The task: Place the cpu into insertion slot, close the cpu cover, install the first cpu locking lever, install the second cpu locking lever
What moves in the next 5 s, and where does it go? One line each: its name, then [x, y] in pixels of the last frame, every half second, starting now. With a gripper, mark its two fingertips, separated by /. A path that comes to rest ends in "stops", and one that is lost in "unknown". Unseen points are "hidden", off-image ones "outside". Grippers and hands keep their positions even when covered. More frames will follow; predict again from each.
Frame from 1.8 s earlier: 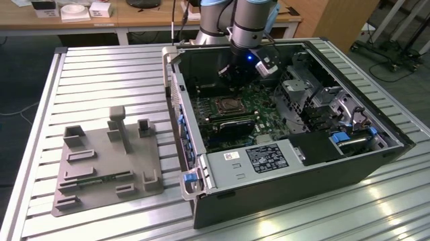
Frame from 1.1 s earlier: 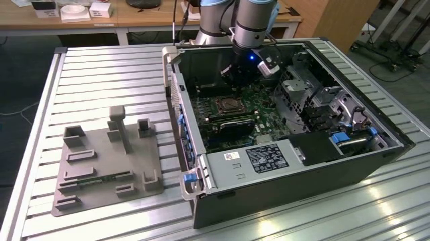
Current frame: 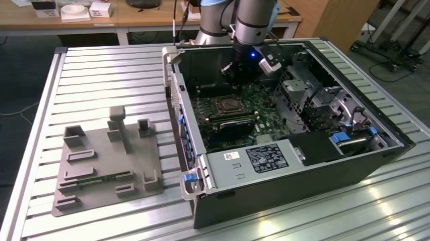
gripper: [237, 95]/[237, 95] [237, 94]/[237, 95] [237, 95]/[237, 95] [237, 95]/[237, 95] [238, 97]/[238, 97] [239, 99]/[239, 99] [241, 99]/[241, 99] [241, 99]/[241, 99] stops

